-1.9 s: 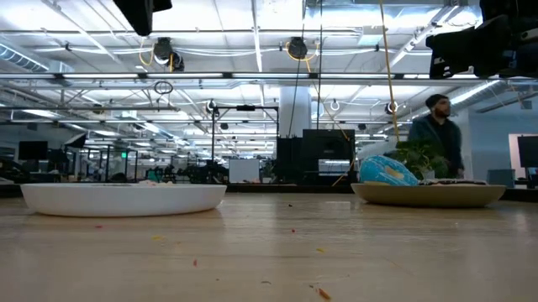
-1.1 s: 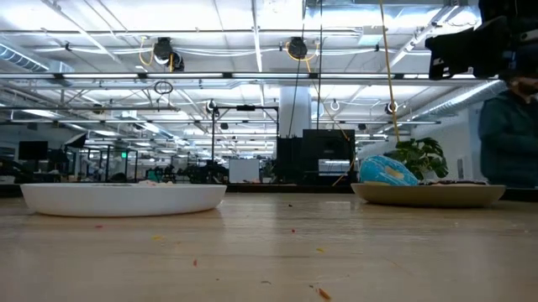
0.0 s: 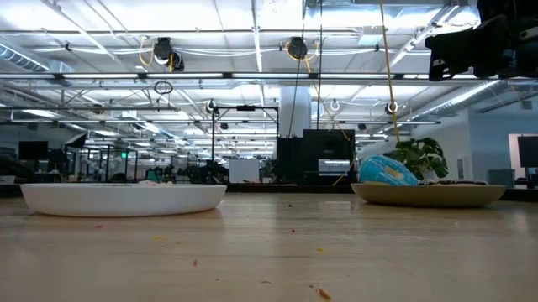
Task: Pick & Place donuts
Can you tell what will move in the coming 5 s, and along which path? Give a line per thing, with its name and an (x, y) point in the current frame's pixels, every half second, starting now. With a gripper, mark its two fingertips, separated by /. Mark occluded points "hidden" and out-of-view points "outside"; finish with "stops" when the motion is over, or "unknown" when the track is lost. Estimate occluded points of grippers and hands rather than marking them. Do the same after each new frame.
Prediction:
small blue-frosted donut: hidden hidden hidden hidden hidden hidden hidden hidden (52, 0) (58, 0) (105, 45)
robot's left gripper: outside outside outside outside outside outside outside outside outside outside (148, 43)/(143, 30)

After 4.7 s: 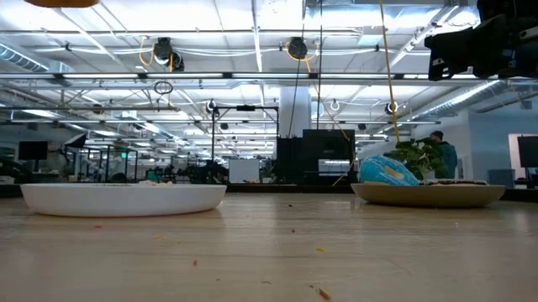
small blue-frosted donut: (61, 0) (135, 75) (194, 144) (193, 178) (190, 191) (186, 193) stops
white plate: (124, 199) (124, 199) (124, 199) (124, 199) (123, 199) (117, 199) (111, 200) stops
robot's left gripper: (75, 2)/outside (178, 74)/(174, 69) (199, 157)/(193, 158) (199, 179)/(192, 181) (191, 200)/(186, 204) (194, 190)/(185, 196) (185, 178)/(169, 186) (119, 75)/(96, 48) outside outside outside

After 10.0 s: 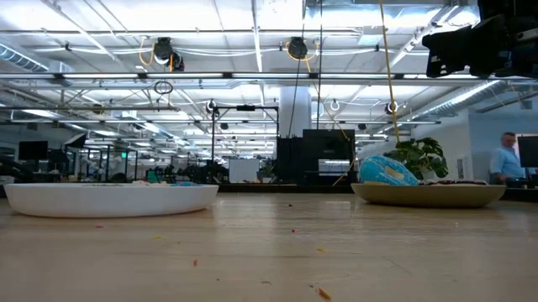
red-frosted donut: hidden hidden hidden (144, 95) (150, 94) (150, 127) (141, 161) (141, 180) (143, 189) stops
robot's left gripper: outside outside (126, 81)/(118, 68) (154, 109)/(152, 101) (161, 108)/(160, 100) (158, 139)/(157, 136) (145, 179)/(140, 182) (149, 187)/(140, 191) (153, 185)/(141, 192) (156, 100)/(140, 101) outside

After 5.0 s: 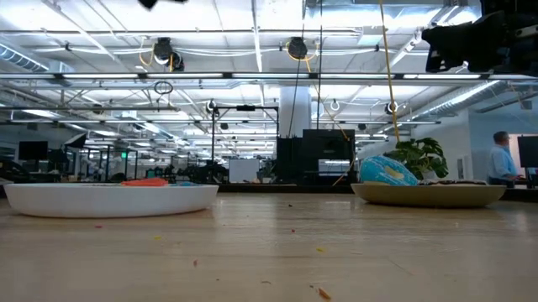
robot's left gripper: outside (163, 39)/(163, 39) (140, 70)/(140, 70) (127, 69)/(127, 69) (123, 71)/(123, 71) (125, 79)/(125, 78) (129, 76)/(125, 75) stops
robot's right gripper: (432, 18)/(432, 18) (431, 9)/(431, 9) (431, 5)/(431, 5) (420, 30)/(420, 30) (418, 42)/(418, 42) (418, 37)/(418, 37) stops

